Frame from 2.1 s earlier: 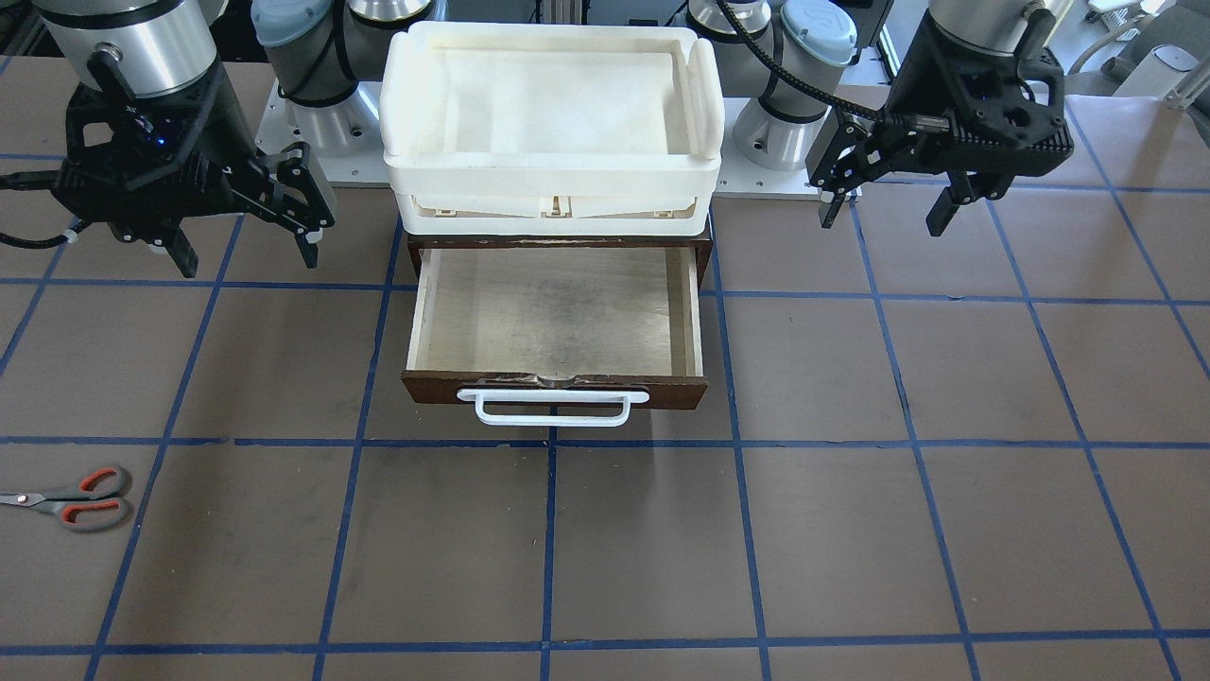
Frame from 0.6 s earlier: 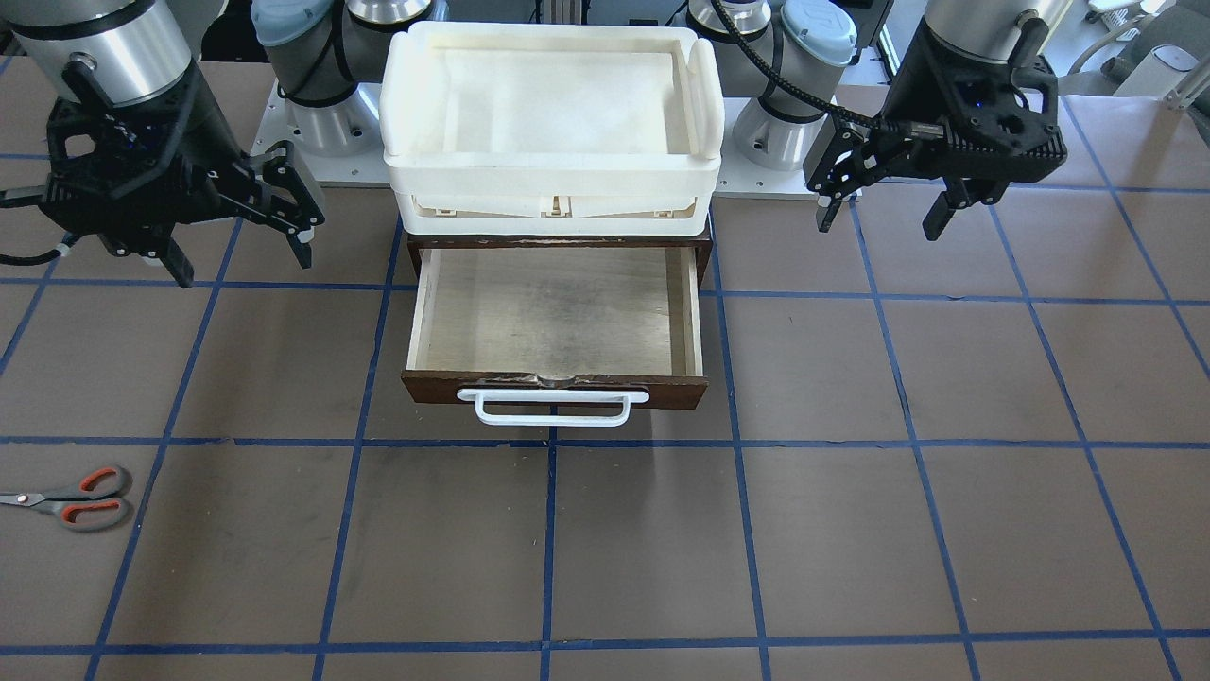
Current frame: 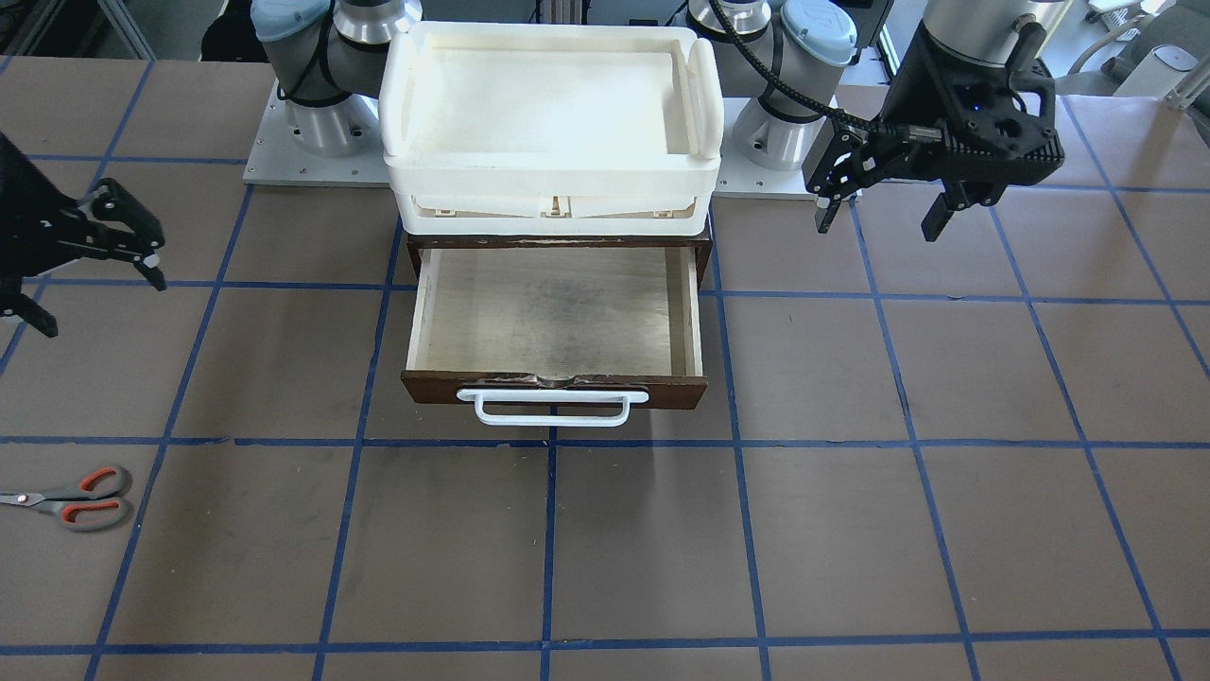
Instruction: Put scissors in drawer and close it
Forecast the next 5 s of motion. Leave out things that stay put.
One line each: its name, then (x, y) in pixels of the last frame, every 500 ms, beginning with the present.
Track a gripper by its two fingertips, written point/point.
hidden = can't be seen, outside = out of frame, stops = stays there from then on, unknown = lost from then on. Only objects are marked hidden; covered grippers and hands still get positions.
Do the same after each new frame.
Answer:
orange and grey scissors: (60, 499) (60, 499) (60, 499) (60, 499) (60, 499) (61, 499) (61, 499) (62, 498) (60, 492) (55, 483) (50, 473)
robot's right gripper: (158, 268)/(61, 310) (77, 324)/outside (64, 416)/(19, 490) (53, 438)/(39, 504) (61, 423)/(55, 483) (41, 415)/(33, 472) (46, 414)/(40, 463) (50, 418)/(43, 461) (50, 418)/(43, 462) (50, 428)/(47, 452) (34, 423)/(30, 447)

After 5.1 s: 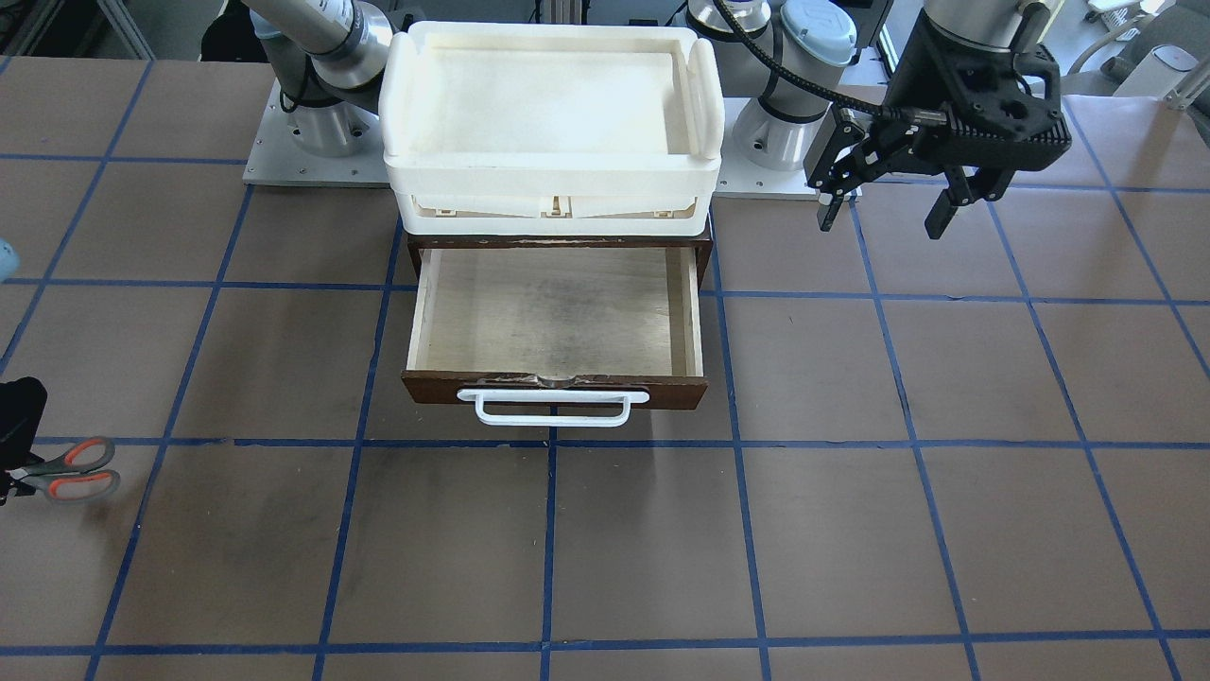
orange and grey scissors: (49, 471) (191, 401) (332, 331) (449, 280) (492, 290) (535, 299) (570, 310) (575, 324) (580, 338) stops
robot's left gripper: (902, 239)/(811, 231) (898, 248)/(808, 240) (895, 250)/(805, 242) (893, 251)/(803, 243) (893, 252)/(803, 244) (892, 253)/(802, 245) (892, 253)/(802, 245) (890, 254)/(801, 246) (887, 266)/(798, 257) (878, 277)/(790, 271) (857, 351)/(766, 344)
robot's right gripper: (32, 417)/(28, 441) (75, 338)/(70, 365) (272, 276)/(271, 303) (441, 245)/(439, 271) (503, 246)/(499, 271) (545, 260)/(542, 284) (546, 267)/(544, 291) (548, 266)/(545, 294) (544, 237)/(534, 305) (460, 208)/(428, 283) (377, 183)/(294, 239)

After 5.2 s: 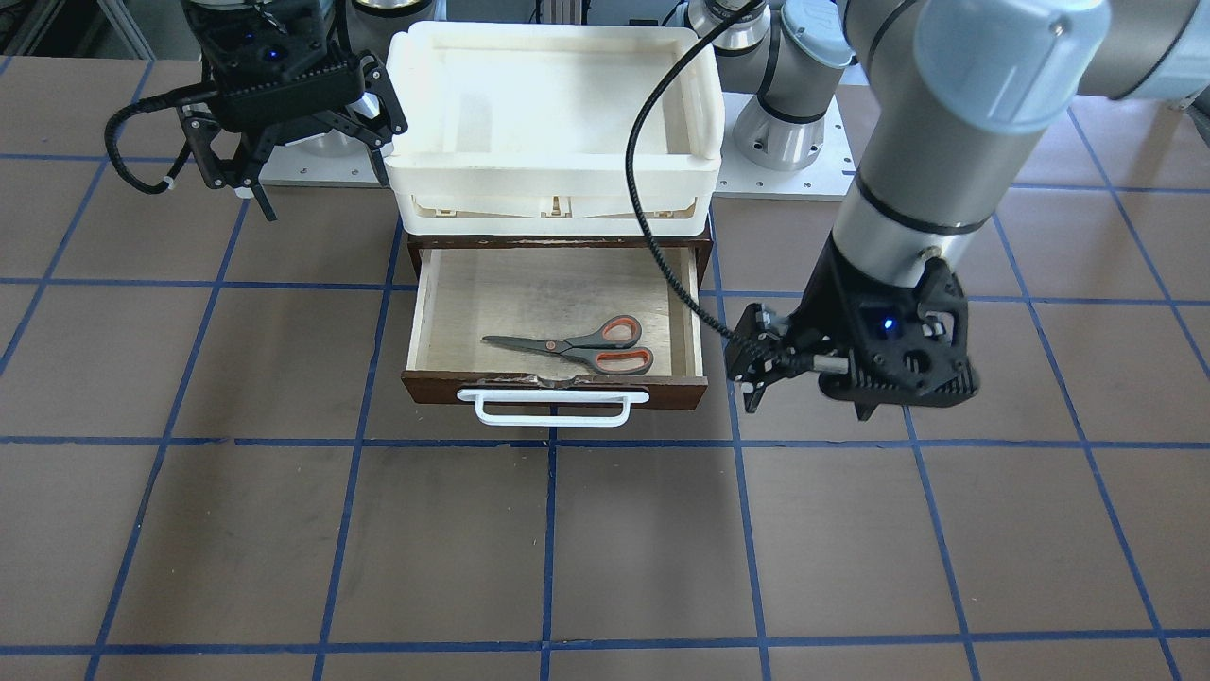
orange and grey scissors: (582, 346) (582, 346) (582, 346) (582, 346) (582, 346) (582, 338) (582, 329) (582, 319) (582, 318) (583, 316) (586, 308)
wooden drawer with white handle: (554, 329) (554, 329) (554, 329) (554, 329) (554, 329) (554, 323) (555, 315) (556, 308) stops
robot's left gripper: (826, 400)/(735, 395) (734, 474)/(648, 469) (675, 469)/(599, 460) (650, 445)/(577, 434) (643, 423)/(572, 410) (634, 414)/(563, 401) (636, 397)/(565, 384) (635, 376)/(564, 363) (638, 359)/(567, 345) (642, 344)/(571, 330) (646, 328)/(575, 315)
robot's right gripper: (377, 174)/(278, 209) (378, 179)/(272, 180) stops

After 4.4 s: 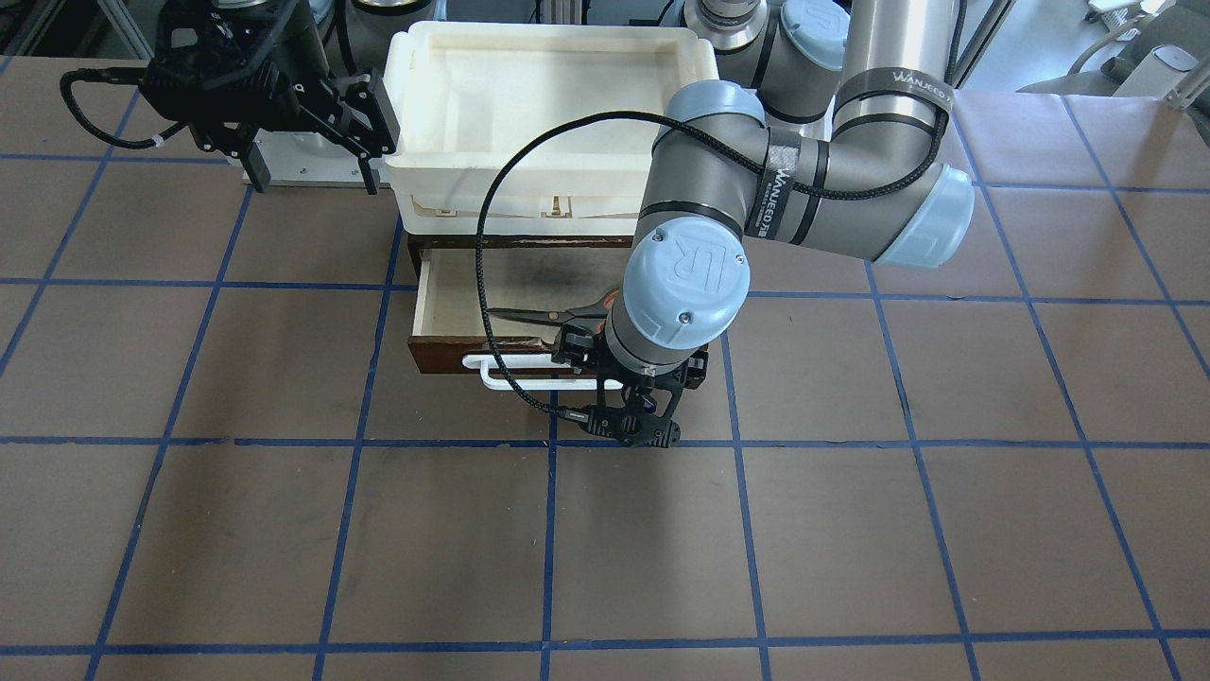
wooden drawer with white handle: (556, 306) (557, 300) (558, 293) (559, 286) (560, 279) (560, 267) stops
robot's left gripper: (642, 347)/(570, 333) (645, 331)/(574, 317) (649, 313)/(579, 300) (653, 297)/(583, 283) (653, 286)/(584, 274) (655, 250)/(585, 238) (654, 235)/(586, 223) (654, 233)/(586, 221) (676, 251)/(603, 238) (762, 285)/(677, 277) (802, 237)/(713, 229)

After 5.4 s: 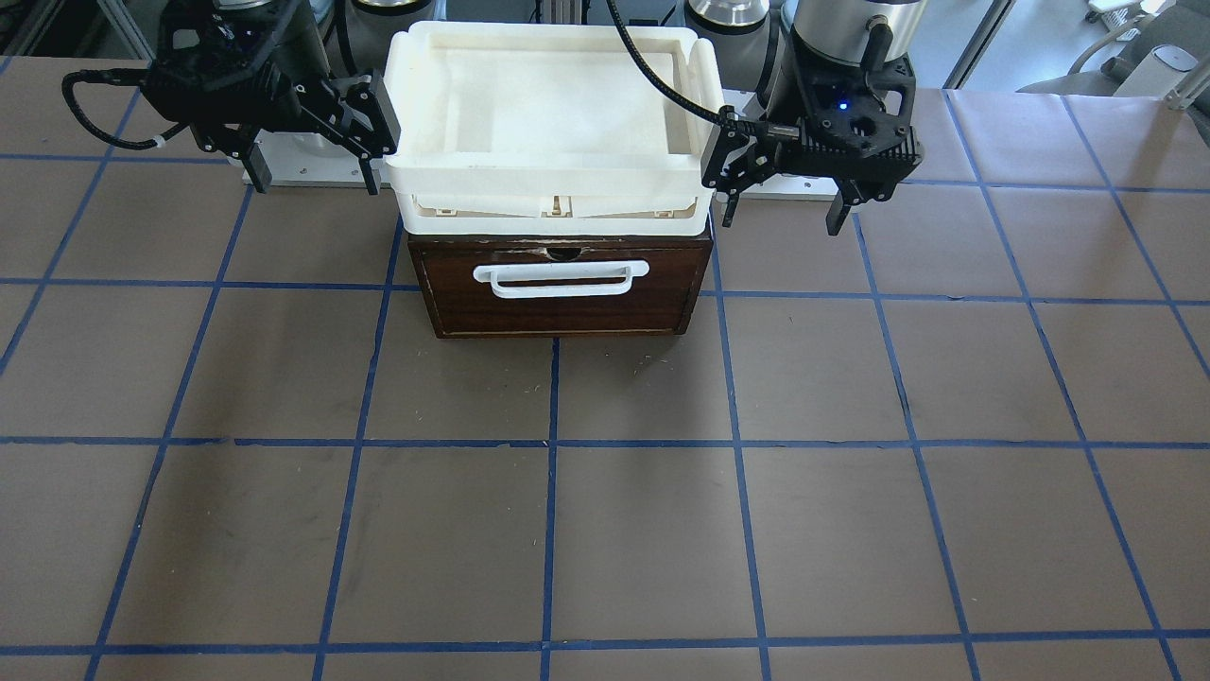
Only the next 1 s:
robot's left gripper: (812, 228)/(722, 220) (841, 235)/(750, 228) (840, 242)/(749, 235)

